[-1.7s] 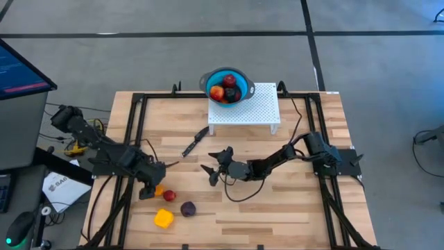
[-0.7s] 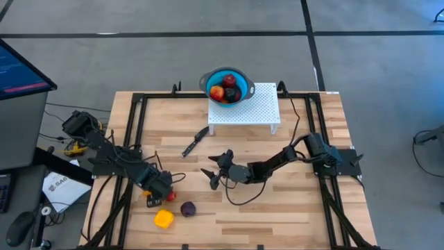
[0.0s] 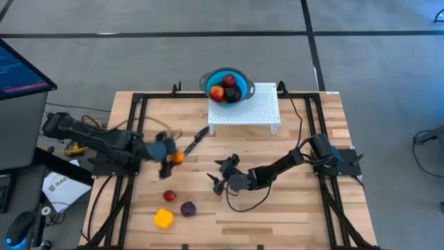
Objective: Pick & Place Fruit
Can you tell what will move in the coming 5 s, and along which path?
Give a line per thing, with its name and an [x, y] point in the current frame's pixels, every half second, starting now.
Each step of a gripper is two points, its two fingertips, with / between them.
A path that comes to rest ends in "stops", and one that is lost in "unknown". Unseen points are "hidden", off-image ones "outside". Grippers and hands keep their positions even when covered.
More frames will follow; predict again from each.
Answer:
small orange: [177, 158] [204, 106] [221, 70] [219, 69] [218, 72] [219, 75] stops
small red fruit: [169, 196] [169, 196] [169, 196] [169, 196] [169, 196] [169, 196] [169, 196] [169, 196] [169, 196] [170, 193] [174, 187]
robot's left gripper: [180, 152]/[181, 162] [215, 96]/[218, 108] [220, 60]/[226, 69] [219, 63]/[225, 73] [218, 67]/[224, 77] [217, 64]/[224, 77] [199, 85]/[204, 101] [175, 144]/[176, 156] [168, 181]/[166, 194] [170, 186]/[169, 199] [175, 183]/[175, 191]

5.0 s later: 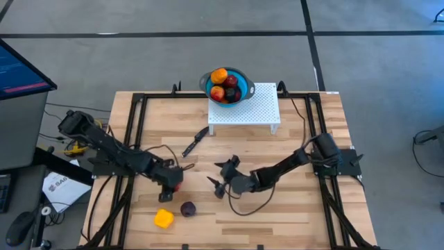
small red fruit: [175, 186] [196, 177] [218, 168] [219, 167] [219, 166] [220, 166] [228, 168] [236, 141] [235, 93] [238, 88] [241, 86]
robot's left gripper: [177, 182]/[177, 190] [214, 161]/[211, 170] [223, 165]/[219, 175] [224, 164]/[221, 175] [224, 162]/[222, 173] [224, 161]/[223, 172] [224, 156]/[222, 173] [211, 152]/[210, 170] stops
robot's right gripper: [207, 177]/[214, 164] [222, 184]/[231, 173] [226, 184]/[235, 170] [223, 185]/[230, 175] [217, 173]/[225, 163] [215, 167]/[221, 160] [221, 172]/[226, 167] [227, 147]/[233, 142] [234, 87]/[239, 85] [236, 83]/[241, 82] [234, 83]/[241, 81]

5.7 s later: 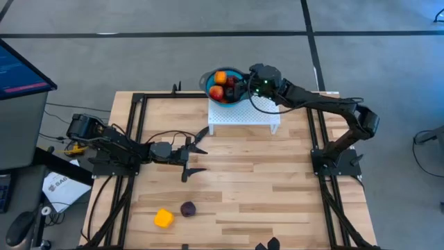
dark purple fruit: [188, 209] [188, 209] [188, 209] [189, 209] [194, 202] [204, 184] [215, 153] [228, 96] [232, 88] [232, 86] [231, 83]
robot's left gripper: [208, 154]/[207, 169] [208, 154]/[207, 169] [206, 157]/[205, 172] [191, 155]/[192, 169] [187, 154]/[188, 168] stops
robot's right gripper: [232, 78]/[240, 74] [230, 126]/[234, 119] [207, 200]/[206, 192] [191, 219]/[184, 203] [190, 219]/[183, 204] [198, 213]/[193, 202] [211, 162]/[211, 149] [223, 94]/[232, 85] [228, 92]/[238, 84] [231, 83]/[242, 76] [226, 82]/[235, 75]

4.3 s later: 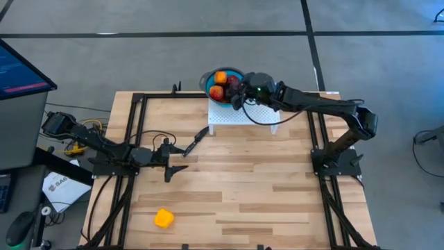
yellow bell pepper: [164, 218] [164, 218] [164, 218] [164, 218] [164, 218] [164, 218] [164, 218] [164, 218] [157, 211] [152, 209] [147, 208]
robot's left gripper: [187, 152]/[188, 166] [187, 152]/[189, 166] [188, 152]/[189, 166] [188, 152]/[189, 166] [188, 152]/[189, 166] [189, 161]/[187, 176] [173, 209]/[161, 223] [171, 211]/[162, 227] [170, 207]/[162, 222] [169, 209]/[161, 224] [154, 198]/[157, 209]
robot's right gripper: [230, 90]/[240, 83] [230, 76]/[240, 69] [225, 83]/[234, 76] [224, 83]/[237, 73] [227, 82]/[240, 70] [216, 167]/[221, 152] [212, 174]/[218, 162] [212, 172]/[217, 160] stops

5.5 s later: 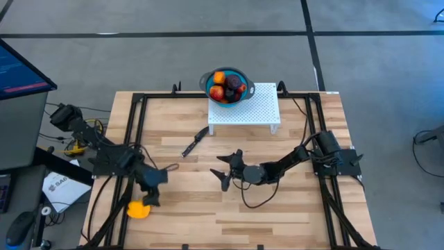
yellow bell pepper: [139, 210] [139, 210] [138, 211] [138, 212] [162, 202] [189, 191] [213, 181] [217, 180] [218, 178] [229, 166] [229, 115]
robot's left gripper: [159, 195]/[160, 206] [146, 199]/[140, 213] [138, 201]/[134, 216] [138, 199]/[134, 214] [162, 194]/[161, 204] [196, 183]/[196, 189] [216, 177]/[216, 182] [219, 171]/[218, 177] [219, 170]/[219, 178] [208, 148]/[208, 163] [198, 153]/[198, 166]
robot's right gripper: [210, 170]/[216, 158] [210, 169]/[216, 157] [210, 168]/[216, 157] [210, 168]/[216, 157] [212, 173]/[218, 160] [231, 185]/[237, 172] [231, 189]/[235, 175] [218, 188]/[220, 171] [215, 183]/[218, 170] [226, 177]/[232, 163] [222, 115]/[234, 106]

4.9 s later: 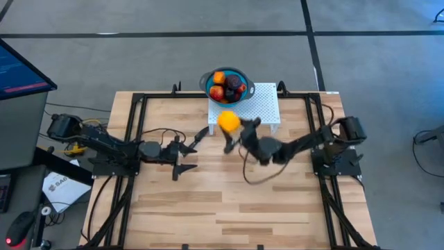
yellow bell pepper: [228, 122] [232, 90] [233, 92] stops
robot's left gripper: [198, 152]/[198, 165] [198, 153]/[198, 166] [198, 153]/[198, 166] [198, 153]/[198, 166] [198, 152]/[198, 166] [198, 152]/[198, 166] [198, 152]/[198, 166] [193, 151]/[195, 163] [186, 147]/[191, 155] [190, 145]/[194, 150] [191, 149]/[195, 155]
robot's right gripper: [220, 127]/[232, 117] [224, 94]/[238, 87] [228, 98]/[237, 85] [231, 100]/[237, 85] [232, 103]/[238, 84] [230, 102]/[236, 83] [226, 110]/[233, 92] [226, 161]/[234, 143] [220, 168]/[231, 154] [220, 173]/[231, 158] [221, 173]/[231, 158]

